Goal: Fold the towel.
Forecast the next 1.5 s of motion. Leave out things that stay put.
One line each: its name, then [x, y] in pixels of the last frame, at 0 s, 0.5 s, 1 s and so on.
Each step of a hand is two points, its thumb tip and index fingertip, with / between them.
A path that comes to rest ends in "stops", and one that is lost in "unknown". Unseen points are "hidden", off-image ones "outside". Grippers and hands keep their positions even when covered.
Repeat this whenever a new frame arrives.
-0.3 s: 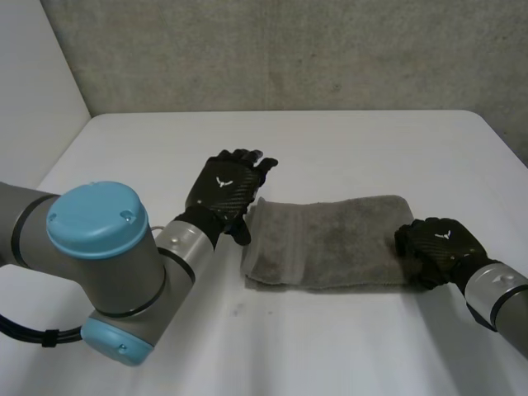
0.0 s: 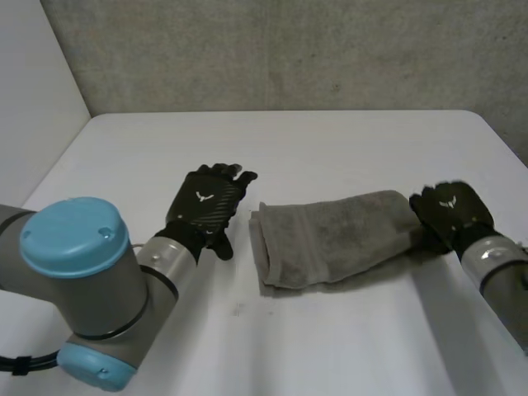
gray towel: [332, 238] [298, 246] stops
left robot hand: [227, 256]/[255, 176] [195, 250]/[218, 171] [227, 266]/[242, 192] [252, 278]/[261, 209]
right robot hand: [427, 239]/[413, 205] [242, 289]/[220, 272] [299, 276]/[278, 235] [345, 266]/[323, 205]

